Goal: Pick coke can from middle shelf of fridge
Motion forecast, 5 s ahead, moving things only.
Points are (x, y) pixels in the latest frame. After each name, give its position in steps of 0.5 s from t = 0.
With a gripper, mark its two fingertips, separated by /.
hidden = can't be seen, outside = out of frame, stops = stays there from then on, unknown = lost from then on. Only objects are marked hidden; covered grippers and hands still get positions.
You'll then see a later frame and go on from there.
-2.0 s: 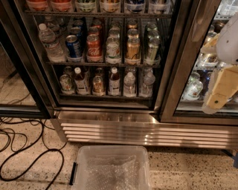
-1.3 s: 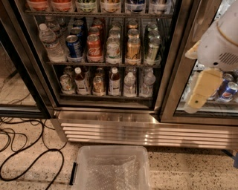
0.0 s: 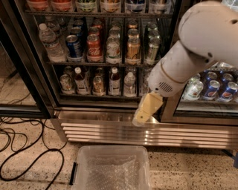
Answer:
robot gripper: (136, 124)/(147, 79) (125, 124)/(140, 83) (120, 125)/(137, 85) (105, 124)/(124, 87) (97, 116)/(118, 82) (92, 112)/(114, 79) (86, 109)/(107, 78) (84, 101)/(106, 72) (86, 96)/(108, 69) (83, 92)/(106, 68) (78, 81)/(105, 63)

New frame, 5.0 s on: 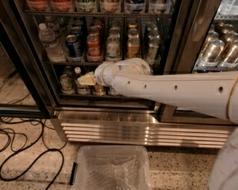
robot gripper: (78, 81)/(105, 63) (79, 74)/(103, 62) (83, 68)/(106, 55) (84, 62)/(107, 50) (82, 62)/(105, 49) (80, 62)/(102, 49) (83, 60)/(105, 47) (82, 56)/(104, 44) (83, 52)/(104, 43) (84, 50)/(105, 42) (85, 49)/(104, 42)

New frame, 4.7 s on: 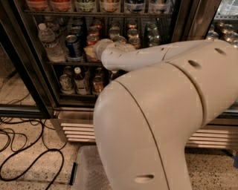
red Coca-Cola can: (94, 48) (94, 48) (94, 47) (93, 47) (93, 47) (93, 48) (93, 48) (93, 48) (93, 49) (92, 47) (89, 43)
red Coca-Cola can: (95, 40) (95, 40) (95, 40) (95, 40) (95, 40) (95, 40) (94, 40) (94, 40) (94, 40) (94, 41) (94, 45)
robot gripper: (84, 49)/(105, 42) (85, 49)/(103, 43) (84, 48)/(102, 43) (84, 48)/(101, 43) (83, 48)/(101, 43) (83, 49)/(101, 43) (83, 49)/(100, 43) (83, 49)/(101, 44) (83, 49)/(101, 44) (82, 48)/(100, 43) (78, 43)/(97, 39)

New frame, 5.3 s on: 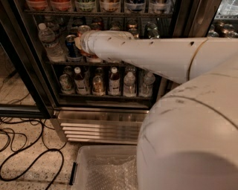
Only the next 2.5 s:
red Coca-Cola can: (86, 40) (89, 47) (93, 53) (93, 61) (89, 72) (86, 79)
robot gripper: (75, 40)/(94, 37) (79, 45)/(98, 43) (83, 50)/(102, 48) (85, 57)/(103, 55) (80, 67)/(99, 66) (76, 74)/(96, 73)

